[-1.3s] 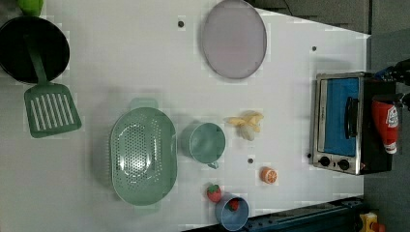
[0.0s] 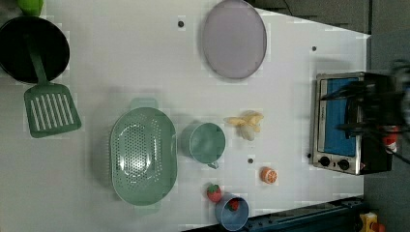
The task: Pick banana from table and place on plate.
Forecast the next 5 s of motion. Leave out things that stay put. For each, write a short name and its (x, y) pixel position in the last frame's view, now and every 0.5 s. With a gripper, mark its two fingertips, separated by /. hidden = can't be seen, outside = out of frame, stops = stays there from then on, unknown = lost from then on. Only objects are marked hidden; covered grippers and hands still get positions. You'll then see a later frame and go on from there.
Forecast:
peeled toy banana: (247, 124) (247, 124) (247, 124) (248, 125) (251, 122) (258, 120) (285, 106) (327, 77) (319, 62) (282, 54) (247, 46)
black robot gripper: (320, 99)/(336, 128) (272, 112)/(288, 133) (257, 115)/(274, 135) (243, 121)/(261, 137) (237, 122)/(251, 130) (245, 121)/(252, 124) (271, 106)/(278, 108) (313, 76)/(321, 78) (305, 60)/(316, 62) (269, 52)/(282, 55) (236, 43)/(252, 48)

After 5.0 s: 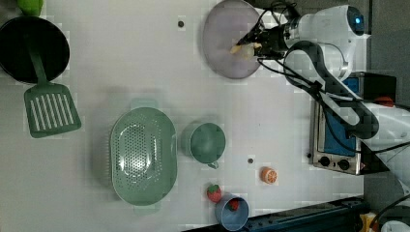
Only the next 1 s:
peeled toy banana: (249, 46) (233, 43) (233, 43)
black robot gripper: (236, 45)/(251, 49) (242, 20)/(259, 41) (265, 36)/(284, 57)

